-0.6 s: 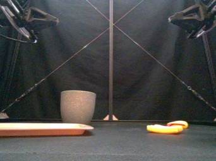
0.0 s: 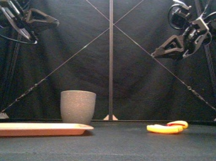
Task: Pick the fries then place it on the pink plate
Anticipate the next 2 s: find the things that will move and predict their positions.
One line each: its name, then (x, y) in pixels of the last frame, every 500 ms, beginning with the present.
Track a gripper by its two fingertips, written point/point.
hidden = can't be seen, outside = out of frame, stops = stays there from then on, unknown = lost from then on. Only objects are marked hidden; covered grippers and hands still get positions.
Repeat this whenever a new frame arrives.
left gripper: (59, 23)/(58, 24) (59, 23)/(58, 24) (60, 24)/(59, 25) (60, 27)/(59, 28) (60, 31)/(59, 32)
right gripper: (152, 54)/(153, 56) (159, 64)/(157, 73) (166, 74)/(160, 90) (167, 91)/(168, 103) (167, 110)/(177, 115)

